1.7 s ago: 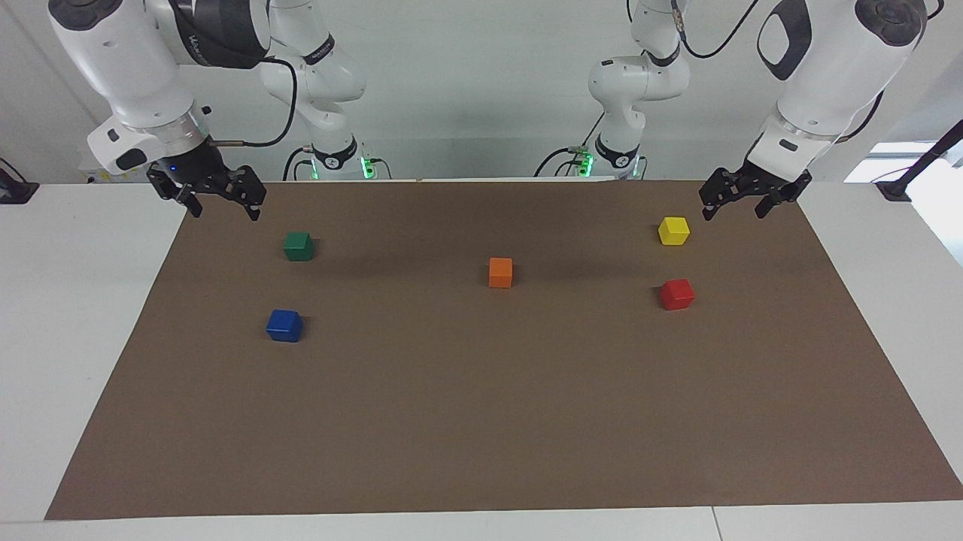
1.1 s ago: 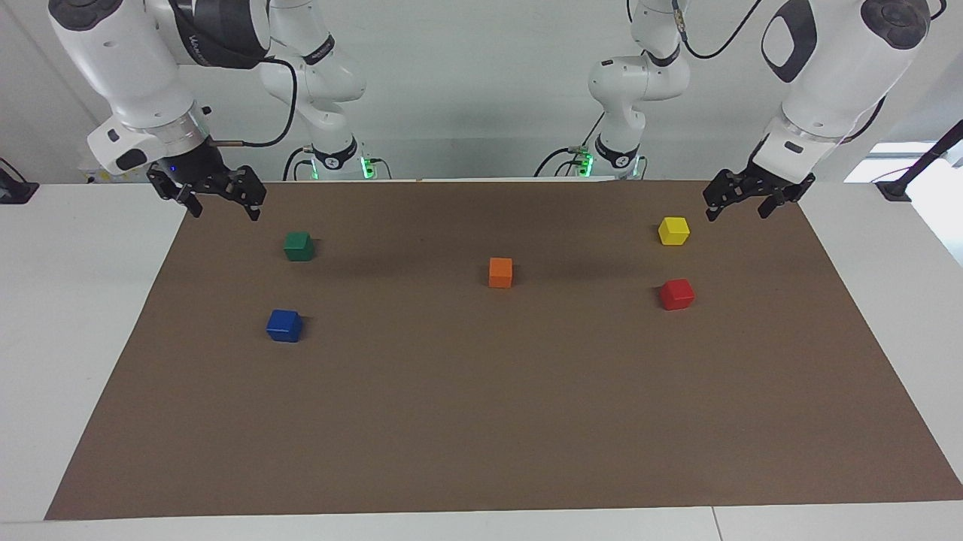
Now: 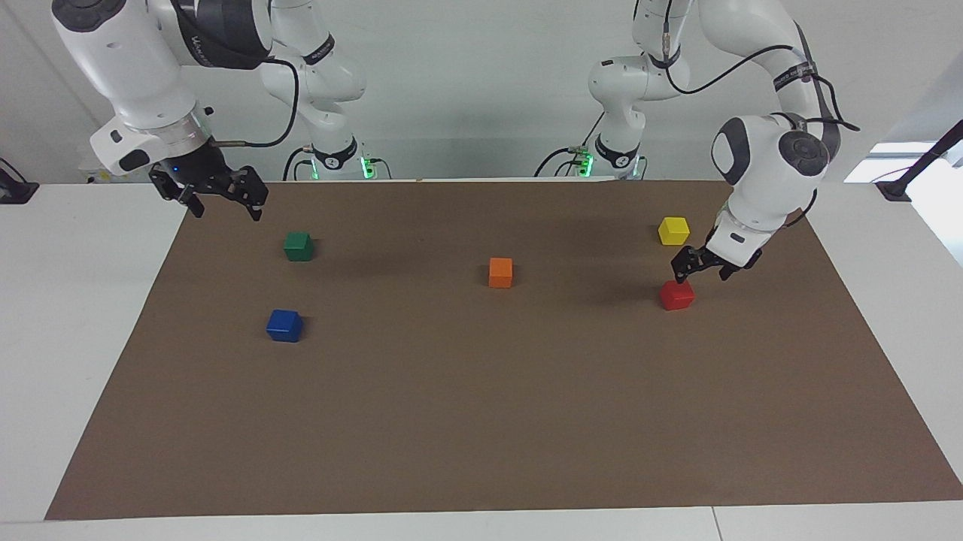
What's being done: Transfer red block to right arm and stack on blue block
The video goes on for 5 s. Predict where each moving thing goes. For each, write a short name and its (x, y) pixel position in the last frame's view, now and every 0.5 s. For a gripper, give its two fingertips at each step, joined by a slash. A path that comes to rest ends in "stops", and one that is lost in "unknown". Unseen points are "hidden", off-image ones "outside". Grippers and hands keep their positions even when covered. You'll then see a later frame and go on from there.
red block: (677, 295) (677, 295) (677, 295) (676, 295) (665, 282) (632, 247) (580, 222) (537, 210) (505, 202) (481, 197) (464, 191)
robot's left gripper: (681, 281)/(722, 277) (667, 291)/(705, 288) (662, 295)/(700, 291) (656, 299)/(689, 296) (659, 294)/(679, 288) (625, 253)/(635, 238) (572, 226)/(573, 209) (535, 221)/(532, 203) (500, 214)/(493, 193) (481, 210)/(474, 189) (463, 204)/(455, 184)
robot's right gripper: (202, 212)/(255, 216) (211, 223)/(264, 225) (246, 234)/(296, 229) (280, 250)/(307, 223) (340, 236)/(341, 202) (368, 236)/(350, 207) (407, 222)/(378, 194) (444, 212)/(415, 187) (460, 214)/(432, 189) (468, 216)/(440, 191) (478, 216)/(451, 192)

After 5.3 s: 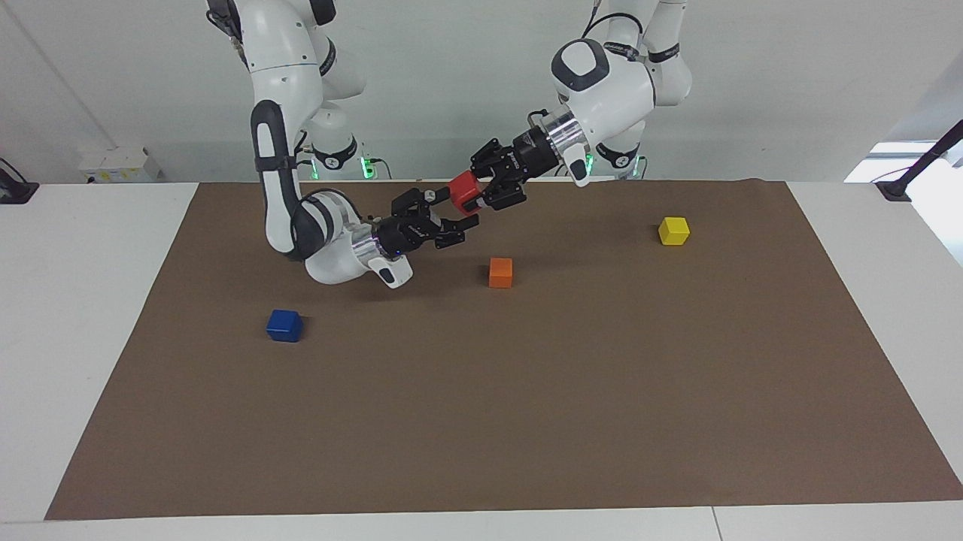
red block: (465, 191) (462, 202) (462, 205) (468, 214) (471, 221) (456, 208) (383, 192) (307, 174) (245, 185) (244, 237) (255, 279)
robot's left gripper: (464, 206)/(455, 185) (461, 216)/(452, 196) (460, 218)/(452, 198) (469, 222)/(454, 187) (514, 240)/(496, 202) (588, 251)/(575, 217) (618, 245)/(633, 225) (656, 240)/(694, 234) (673, 235)/(715, 229) (688, 232)/(732, 226) (683, 228)/(727, 224)
robot's right gripper: (478, 217)/(451, 192) (478, 214)/(461, 197) (477, 214)/(462, 199) (482, 225)/(469, 209) (483, 233)/(472, 216) (469, 223)/(466, 206) (387, 206)/(394, 190) (297, 183)/(317, 174) (225, 188)/(254, 187) (231, 246)/(261, 246) (242, 287)/(270, 286)

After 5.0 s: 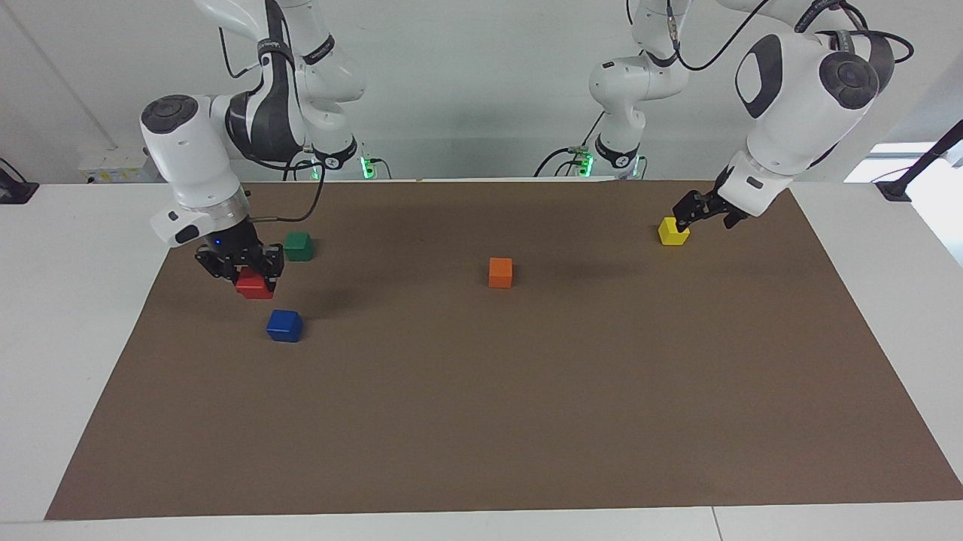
red block: (256, 281) (262, 301) (267, 308) (269, 311) (274, 314) stops
robot's left gripper: (683, 228)/(727, 223) (688, 225)/(735, 222) (691, 225)/(738, 222) (697, 223)/(745, 220) (694, 213)/(741, 210) (699, 207)/(747, 204) stops
robot's right gripper: (242, 288)/(270, 288) (249, 309)/(275, 309) (255, 316)/(281, 317) (257, 317)/(283, 318) (263, 321)/(289, 321) (262, 321)/(288, 321) (262, 321)/(288, 321) (262, 321)/(288, 321) (252, 317)/(295, 318) (248, 306)/(292, 307) (232, 259)/(280, 260)

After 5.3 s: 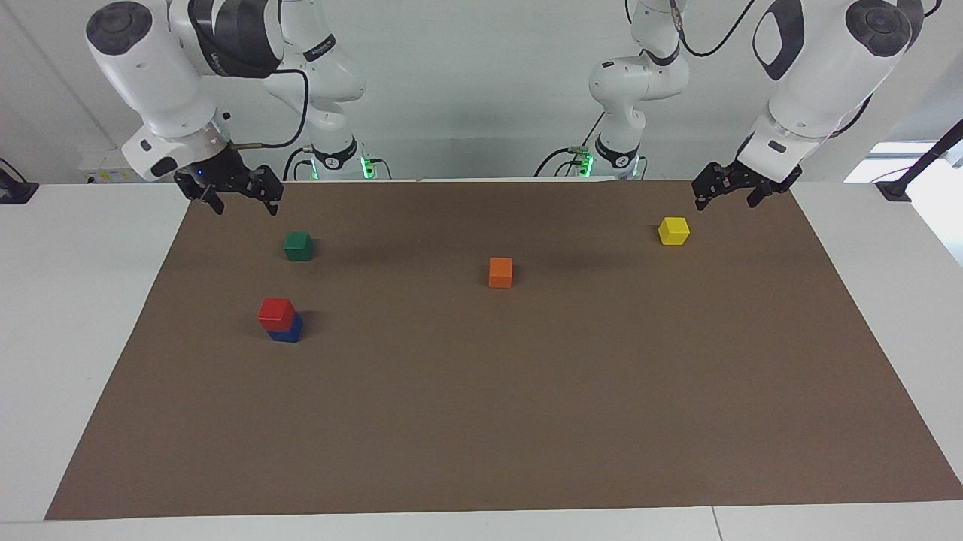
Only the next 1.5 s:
robot's right gripper: (222, 208)/(272, 209) (207, 204)/(260, 205) (205, 205)/(258, 206) (200, 206)/(252, 207)

